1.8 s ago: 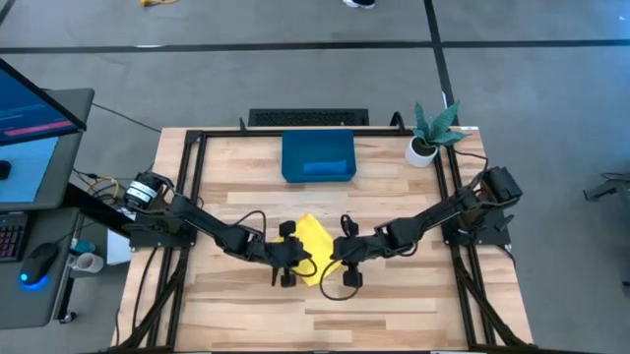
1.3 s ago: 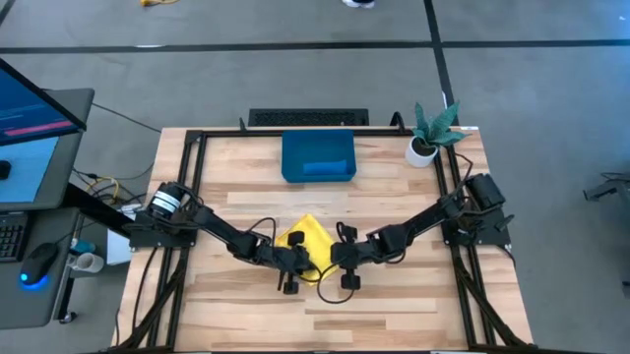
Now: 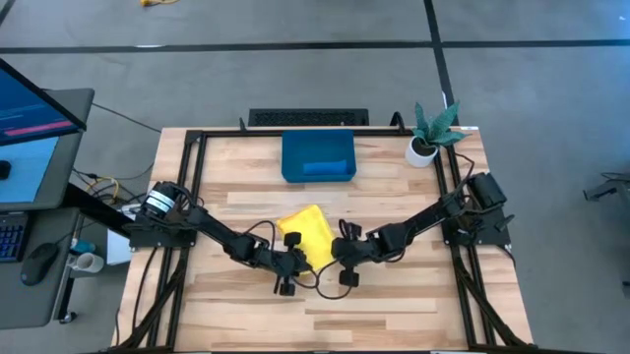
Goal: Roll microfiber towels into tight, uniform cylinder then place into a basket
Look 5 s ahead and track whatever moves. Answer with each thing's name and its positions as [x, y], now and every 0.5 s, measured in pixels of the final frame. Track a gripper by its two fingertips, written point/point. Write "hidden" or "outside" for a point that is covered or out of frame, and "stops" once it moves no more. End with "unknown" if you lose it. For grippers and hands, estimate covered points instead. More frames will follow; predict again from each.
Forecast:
robot's left gripper: [309, 268]/[309, 268] [299, 258]/[299, 258] [302, 255]/[302, 255] [304, 264]/[304, 264] [299, 278]/[299, 278] [304, 269]/[304, 269] [305, 275]/[304, 277] [298, 275]/[295, 287] [296, 271]/[294, 282] [296, 267]/[293, 279] [294, 265]/[292, 277]
robot's right gripper: [333, 257]/[334, 256] [331, 250]/[331, 248] [336, 244]/[337, 243] [338, 243]/[339, 241] [338, 243]/[339, 242] [337, 252]/[337, 250] [337, 270]/[337, 268] [338, 279]/[336, 267] [331, 289]/[327, 276] stops

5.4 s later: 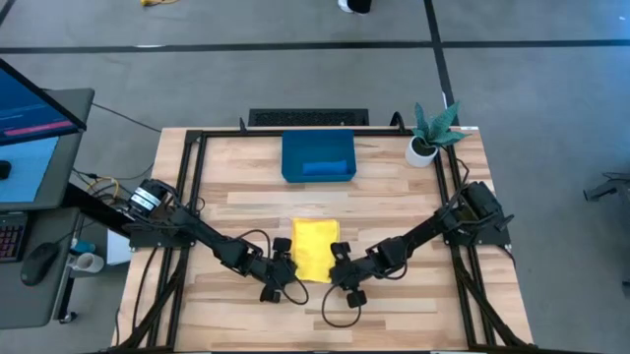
yellow microfiber towel: [315, 251] [314, 256] [309, 268] [305, 264] [305, 264] [305, 263] [304, 261] [305, 260] [309, 258] [313, 256] [314, 256]
robot's left gripper: [296, 266]/[294, 278] [295, 281]/[295, 285] [292, 297]/[292, 298] [291, 294]/[291, 296] [289, 290]/[289, 295] [290, 288]/[289, 298] [289, 291]/[287, 301] [302, 293]/[299, 302] [302, 277]/[301, 286] [296, 269]/[296, 278] [297, 284]/[295, 294]
robot's right gripper: [331, 282]/[329, 275] [333, 284]/[333, 283] [332, 290]/[332, 290] [327, 277]/[327, 277] stops

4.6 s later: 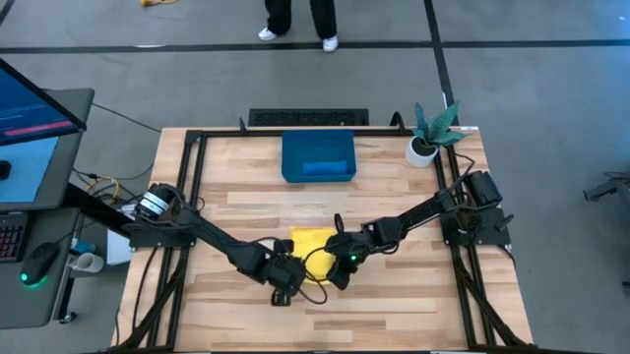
robot's left gripper: [296, 270]/[295, 280] [297, 287]/[295, 297] [299, 273]/[298, 283] [299, 270]/[298, 279] [298, 270]/[298, 277] [298, 270]/[298, 276] [298, 270]/[299, 276] [299, 269]/[300, 276] [299, 269]/[300, 276] [296, 268]/[296, 274] [301, 273]/[300, 280]
robot's right gripper: [329, 281]/[329, 280] [329, 280]/[329, 280] [329, 280]/[329, 280] [329, 281]/[330, 280] [329, 282]/[330, 278] [336, 267]/[337, 261] [343, 292]/[341, 284] [331, 287]/[330, 280] [330, 273]/[330, 266] stops

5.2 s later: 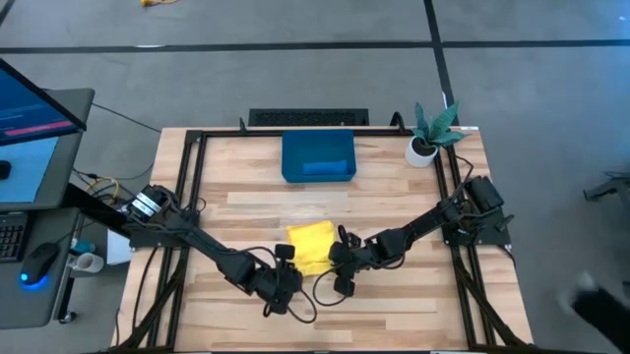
robot's left gripper: [301, 274]/[300, 281] [289, 269]/[289, 277] [291, 267]/[290, 281] [305, 269]/[304, 281] [299, 263]/[298, 274] [296, 258]/[295, 269] [300, 268]/[298, 279] [306, 268]/[304, 278] [302, 263]/[301, 273] [299, 259]/[299, 260] [299, 263]/[299, 264]
robot's right gripper: [330, 272]/[332, 265] [330, 272]/[331, 265] [330, 272]/[331, 265] [330, 272]/[331, 265] [330, 272]/[331, 265] [330, 272]/[331, 265] [330, 272]/[331, 265] [330, 272]/[331, 265] [330, 273]/[332, 266] [331, 275]/[332, 268] [345, 276]/[344, 268]

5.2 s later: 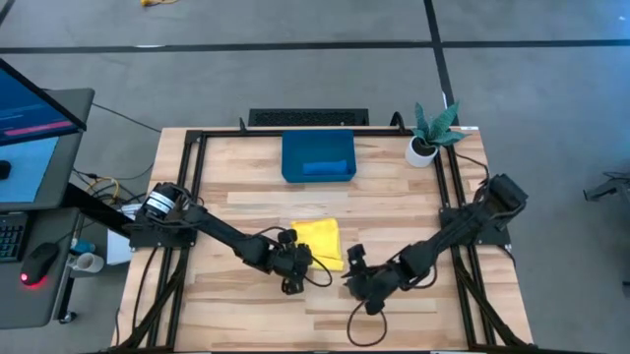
yellow microfiber towel: [317, 245] [317, 245] [315, 245] [315, 252] [317, 267] stops
robot's left gripper: [300, 265]/[300, 266] [301, 265]/[301, 266] [301, 265]/[301, 266] [300, 271]/[300, 272] [297, 290]/[298, 291] [295, 292]/[295, 293] [293, 287]/[292, 294] [285, 290]/[285, 298] [296, 294]/[295, 298] [303, 287]/[302, 290] [305, 286]/[305, 290]
robot's right gripper: [344, 283]/[341, 276] [335, 273]/[333, 266] [335, 271]/[333, 259] [334, 266]/[334, 265] [337, 295]/[337, 295] [332, 294]/[333, 294] stops

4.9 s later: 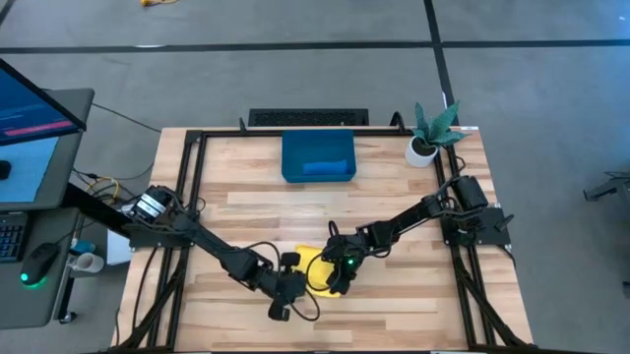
robot's left gripper: [305, 289]/[304, 293] [303, 273]/[303, 277] [297, 276]/[297, 280] [297, 275]/[298, 278] [299, 272]/[300, 275] [300, 272]/[301, 275] [303, 271]/[304, 275] [303, 270]/[304, 274] [303, 271]/[304, 275] [308, 281]/[307, 285] [306, 276]/[303, 288]
robot's right gripper: [332, 294]/[332, 293] [332, 294]/[332, 294] [331, 296]/[333, 292] [339, 284]/[341, 275] [333, 295]/[332, 284] [329, 288]/[329, 283] [335, 277]/[336, 274] stops

